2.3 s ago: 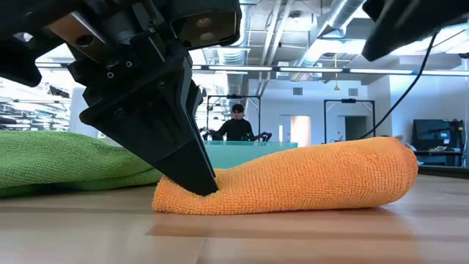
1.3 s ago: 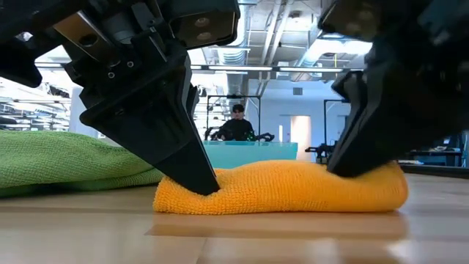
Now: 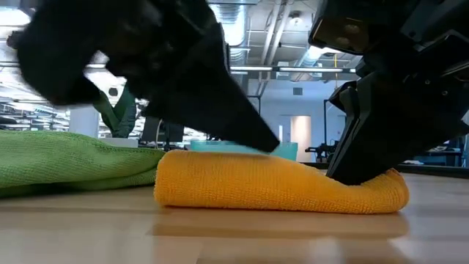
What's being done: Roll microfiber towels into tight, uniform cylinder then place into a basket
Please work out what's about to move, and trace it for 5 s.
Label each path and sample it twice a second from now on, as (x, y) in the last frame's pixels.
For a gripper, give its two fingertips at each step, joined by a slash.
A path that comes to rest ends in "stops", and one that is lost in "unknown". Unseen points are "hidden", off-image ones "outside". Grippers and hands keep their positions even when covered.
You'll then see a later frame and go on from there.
orange microfiber towel: (277, 183) (278, 187) (276, 188) (274, 186) (273, 183) (273, 179) (273, 177) (273, 179) (268, 183) (262, 179) (261, 178)
robot's left gripper: (276, 130)/(279, 134) (241, 167)/(243, 172) (230, 180)/(231, 185) (230, 185)/(233, 188) (229, 187)/(233, 190) (225, 189)/(227, 193) (225, 189)/(226, 194) (225, 189)/(225, 194) (226, 189)/(226, 194) (217, 144)/(215, 150) (210, 59)/(208, 65)
robot's right gripper: (337, 212)/(336, 212) (337, 213)/(336, 212) (338, 215)/(333, 211) (340, 198)/(329, 191) (405, 163)/(387, 155) (416, 66)/(398, 65) (366, 94)/(337, 86) (351, 181)/(320, 157) (336, 220)/(317, 199) (330, 220)/(323, 212) (330, 220)/(324, 214)

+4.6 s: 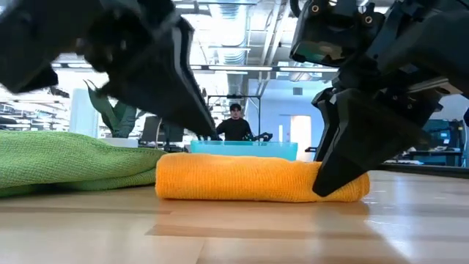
orange microfiber towel: (261, 178) (261, 178) (261, 178) (278, 180) (294, 182) (311, 184) (315, 184) (314, 181) (310, 182) (310, 183) (317, 177)
robot's left gripper: (214, 122)/(213, 127) (212, 61)/(211, 67) (221, 93)/(220, 103) (217, 153)/(208, 177) (203, 188)/(199, 208) (199, 216)/(198, 218) (166, 225)/(166, 221) (182, 215)/(184, 209) (173, 219)/(177, 204) (171, 217)/(165, 194) (138, 179)/(120, 164)
robot's right gripper: (331, 220)/(325, 214) (330, 220)/(324, 214) (329, 220)/(324, 214) (330, 220)/(324, 214) (334, 222)/(328, 215) (451, 230)/(441, 229) outside (458, 157)/(455, 165) (440, 163)/(438, 169) (411, 177)/(409, 181) (410, 185)/(408, 189)

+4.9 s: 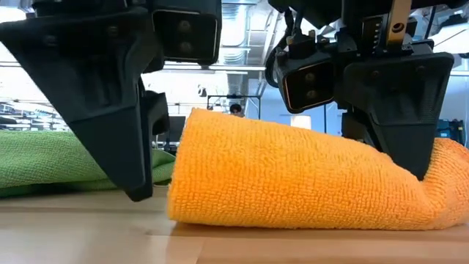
orange microfiber towel: (317, 176) (318, 181) (320, 185) (321, 188) (323, 190) (324, 192) (320, 191) (311, 187) (308, 184) stops
robot's left gripper: (142, 188)/(130, 176) (234, 45)/outside (243, 126)/(235, 111) (209, 162)/(203, 159) (265, 49)/(265, 28) (259, 170)/(259, 171) (225, 218)/(225, 219) (215, 226)/(215, 227) (210, 229)/(210, 231) (214, 227)/(213, 228) (217, 225)/(217, 227)
robot's right gripper: (412, 185)/(410, 190) (407, 184)/(405, 189) (407, 185)/(405, 189) (408, 187)/(407, 191) (398, 186)/(397, 190) (396, 186)/(395, 190) (397, 183)/(395, 195) (391, 163)/(388, 197) (380, 94)/(368, 125) outside/(344, 39) (355, 89)/(351, 92)

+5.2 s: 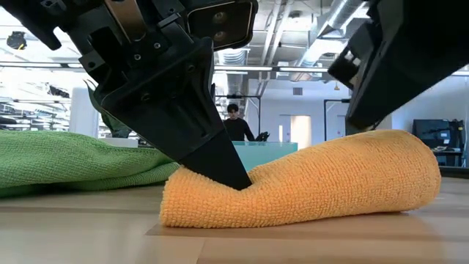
orange microfiber towel: (308, 183) (309, 194) (309, 194) (307, 191) (303, 186) stops
robot's left gripper: (217, 225)/(217, 227) (219, 224)/(219, 226) (225, 219)/(225, 222) (231, 209)/(235, 218) (240, 68)/(240, 48) (206, 36)/(206, 20) (219, 66)/(216, 38) (220, 68)/(218, 41) (224, 70)/(222, 35) (235, 121)/(239, 74) (249, 153)/(262, 123)
robot's right gripper: (360, 126)/(356, 128) (399, 231)/(395, 229) (400, 231)/(397, 230) (400, 231)/(397, 230) (400, 231)/(398, 231) (400, 231)/(397, 230) (400, 231)/(397, 230) (399, 231)/(396, 230) (397, 230)/(394, 230) (393, 228)/(391, 228) (392, 228)/(390, 228)

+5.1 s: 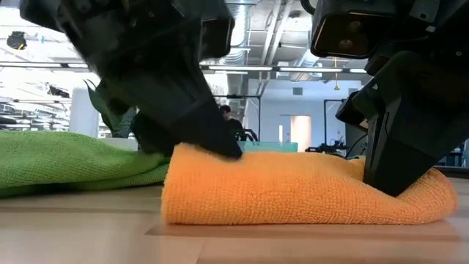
robot's left gripper: (233, 168)/(243, 147) (208, 192)/(217, 177) (205, 228)/(217, 218) (212, 229)/(217, 224) (214, 226)/(216, 225) stops
robot's right gripper: (392, 228)/(390, 228) (390, 228)/(387, 227) (378, 224)/(376, 224) (375, 222)/(372, 222) (358, 214)/(351, 213) (379, 191)/(356, 193) (384, 104)/(369, 106) (406, 100)/(397, 109) (359, 112)/(350, 125) (326, 146)/(308, 163) (325, 149)/(304, 167)

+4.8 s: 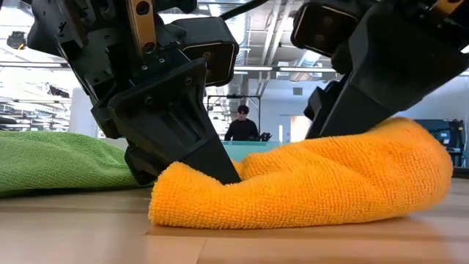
orange microfiber towel: (306, 182) (303, 186) (303, 186) (308, 191) (300, 191) (299, 167) (275, 99) (256, 76) (254, 97) (248, 119) (241, 139)
robot's left gripper: (212, 228)/(213, 227) (212, 229)/(213, 227) (212, 229)/(213, 227) (212, 229)/(213, 227) (216, 225)/(217, 223) (225, 177)/(225, 174) (233, 82)/(233, 78) (236, 77)/(236, 75) (233, 98)/(233, 97) (228, 116)/(229, 116) (222, 138)/(222, 138)
robot's right gripper: (326, 139)/(300, 162) (341, 76)/(316, 108) (364, 126)/(324, 145) (394, 205)/(352, 216) (379, 218)/(374, 219) (368, 166)/(361, 169) (318, 90)/(315, 93) (277, 70)/(276, 72) (271, 92)/(271, 93) (265, 118)/(265, 118) (259, 143)/(259, 143)

